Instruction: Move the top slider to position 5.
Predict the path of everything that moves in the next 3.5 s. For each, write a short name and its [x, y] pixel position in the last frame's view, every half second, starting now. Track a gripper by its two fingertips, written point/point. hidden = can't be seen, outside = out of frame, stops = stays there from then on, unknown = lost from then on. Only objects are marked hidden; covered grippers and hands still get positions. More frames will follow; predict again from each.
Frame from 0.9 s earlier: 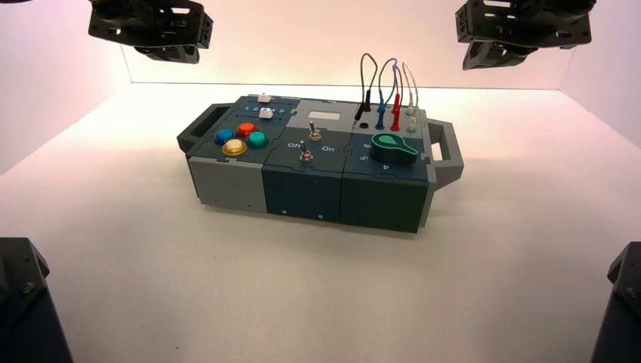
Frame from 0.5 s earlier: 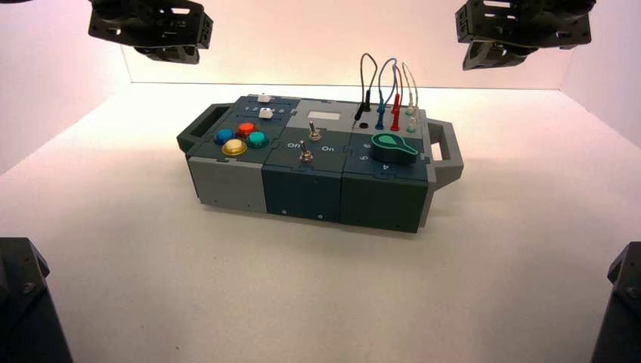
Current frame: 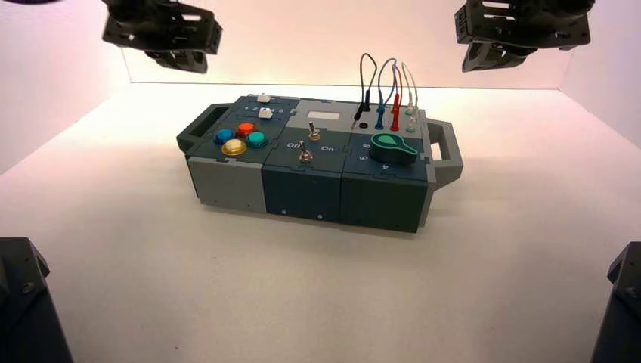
white slider knob: [264, 98] [264, 98] [268, 98] [282, 99] stops
robot's left gripper: [197, 65]/[197, 65] [230, 75]/[231, 75] [257, 92]/[257, 92] [283, 91]/[283, 91] [281, 91]/[281, 91] [251, 92]/[252, 92] [240, 63]/[240, 63] [198, 47]/[199, 47]

